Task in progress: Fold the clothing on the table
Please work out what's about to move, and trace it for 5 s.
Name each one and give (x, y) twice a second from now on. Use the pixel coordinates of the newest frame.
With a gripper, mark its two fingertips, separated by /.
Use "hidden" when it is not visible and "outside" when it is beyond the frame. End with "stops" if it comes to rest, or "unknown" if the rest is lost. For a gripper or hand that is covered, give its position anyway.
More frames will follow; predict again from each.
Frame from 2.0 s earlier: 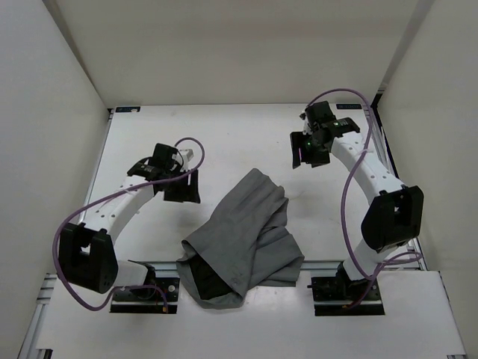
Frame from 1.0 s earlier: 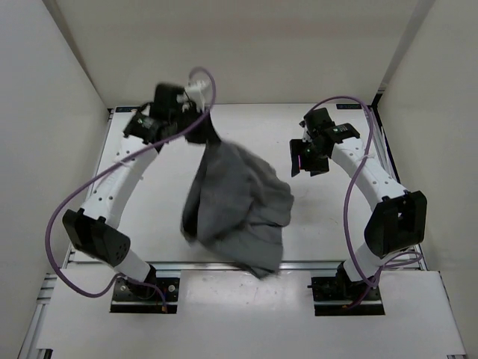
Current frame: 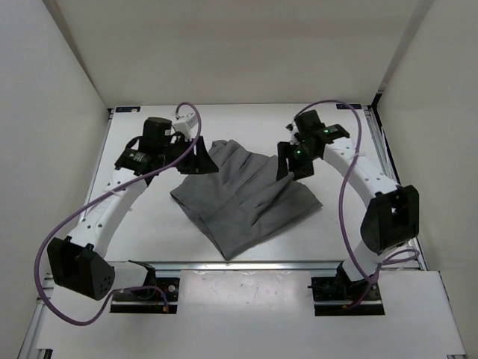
grey pleated skirt: (242, 197) (242, 197) (242, 197) (242, 197) (245, 199) (261, 201) (259, 199) (250, 206) (252, 203) (264, 191) (259, 191)
robot's left gripper: (209, 169)/(219, 169) (178, 195)/(185, 194) (176, 188)/(184, 187) (174, 184)/(186, 184) (185, 195)/(185, 195) (228, 181)/(228, 181) (211, 175)/(211, 175) (194, 219)/(194, 219) (199, 222)/(199, 222) (210, 200)/(210, 200) (206, 200)/(206, 200)
robot's right gripper: (278, 179)/(293, 179) (259, 189)/(272, 191) (259, 191)/(272, 194) (258, 191)/(270, 194) (260, 194)/(273, 197) (269, 207)/(282, 210) (270, 223)/(282, 225) (285, 235)/(285, 235) (294, 199)/(294, 199) (286, 162)/(293, 164) (277, 227)/(287, 231)

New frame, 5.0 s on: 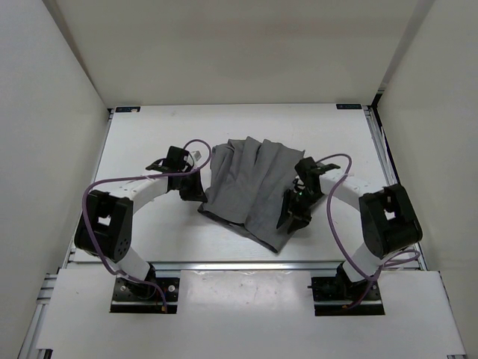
grey pleated skirt: (259, 191) (257, 194) (248, 179) (242, 170) (240, 170) (240, 170) (240, 172) (240, 173) (246, 167) (250, 162) (250, 162)
robot's left gripper: (206, 200)/(206, 200) (204, 203)/(204, 203) (208, 220)/(208, 220) (195, 195)/(207, 192) (184, 210)/(196, 205) (183, 219)/(195, 214) (188, 223)/(198, 216) (193, 220)/(201, 212) (199, 212)/(199, 212) (200, 190)/(200, 190) (206, 141)/(206, 141)
robot's right gripper: (277, 227)/(287, 231) (279, 244)/(281, 246) (290, 198)/(292, 200) (285, 196)/(292, 198) (285, 208)/(291, 213) (281, 203)/(286, 208) (279, 214)/(279, 214) (280, 214)/(280, 214) (282, 211)/(282, 211) (293, 198)/(293, 198) (304, 150)/(304, 150)

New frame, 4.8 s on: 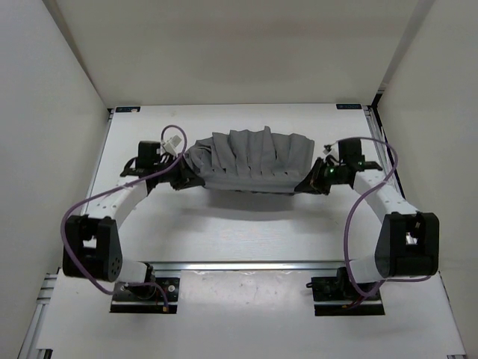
grey pleated skirt: (251, 161) (250, 164) (250, 170) (254, 180) (257, 190) (260, 199) (259, 206) (258, 213) (257, 214) (252, 211) (241, 205)
robot's left gripper: (203, 182)/(203, 182) (197, 125)/(197, 125) (190, 169)/(190, 169) (201, 161)/(201, 161) (214, 146)/(214, 146) (208, 189)/(208, 189) (201, 237)/(212, 228) (201, 189)/(203, 187) (213, 205)/(213, 205) (208, 203)/(208, 203) (192, 196)/(192, 196)
robot's right gripper: (297, 190)/(297, 190) (305, 133)/(305, 133) (314, 180)/(314, 180) (308, 155)/(308, 155) (307, 160)/(307, 160) (304, 201)/(304, 201) (303, 234)/(312, 239) (310, 201)/(310, 201) (299, 209)/(299, 209) (299, 202)/(299, 202) (317, 185)/(328, 193)

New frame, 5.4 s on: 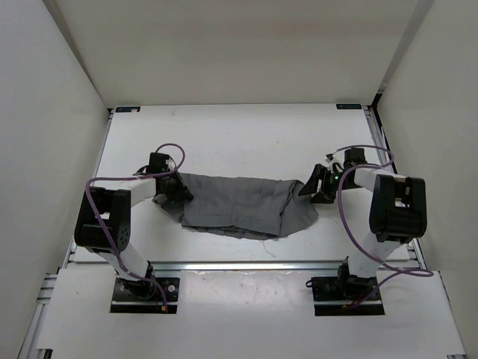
grey pleated skirt: (238, 204) (234, 205) (232, 206) (244, 206) (250, 205) (250, 205) (250, 205) (253, 206) (260, 207) (270, 207) (274, 202)
robot's left gripper: (192, 197)/(192, 197) (192, 197)/(192, 197) (200, 196)/(201, 195) (199, 184)/(201, 182) (196, 189)/(198, 188) (194, 196)/(196, 194) (188, 195)/(190, 193) (187, 185)/(187, 185) (193, 198)/(193, 198) (215, 210)/(215, 210) (228, 217)/(228, 217)
robot's right gripper: (299, 194)/(309, 201) (274, 202)/(280, 207) (290, 204)/(290, 204) (300, 207)/(305, 210) (307, 202)/(318, 208) (300, 203)/(308, 210) (298, 209)/(298, 209) (305, 211)/(305, 211) (305, 212)/(305, 212) (325, 206)/(325, 206) (311, 183)/(311, 183)

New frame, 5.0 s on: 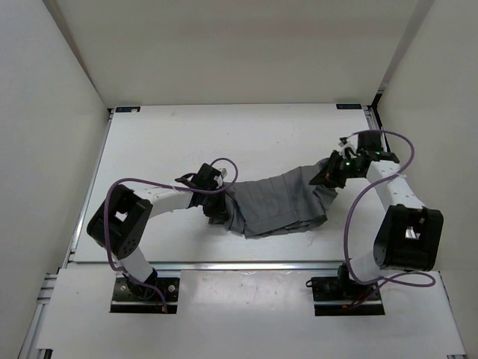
grey pleated skirt: (275, 202) (256, 203) (250, 204) (244, 203) (243, 204) (242, 206) (241, 208) (240, 212) (238, 218) stops
robot's left gripper: (228, 217)/(228, 217) (227, 217)/(227, 217) (222, 215)/(222, 215) (195, 178)/(195, 178) (198, 185)/(198, 185) (215, 194)/(215, 194) (201, 223)/(201, 223) (198, 220)/(198, 220) (191, 204)/(192, 203) (168, 226)/(188, 217) (168, 226)/(189, 218)
robot's right gripper: (311, 183)/(311, 183) (258, 179)/(258, 179) (236, 179)/(241, 189) (256, 169)/(256, 169) (243, 197)/(243, 197) (246, 205)/(246, 205) (250, 198)/(250, 198) (247, 225)/(247, 225) (280, 181)/(283, 184) (301, 207)/(310, 214) (298, 208)/(311, 218)

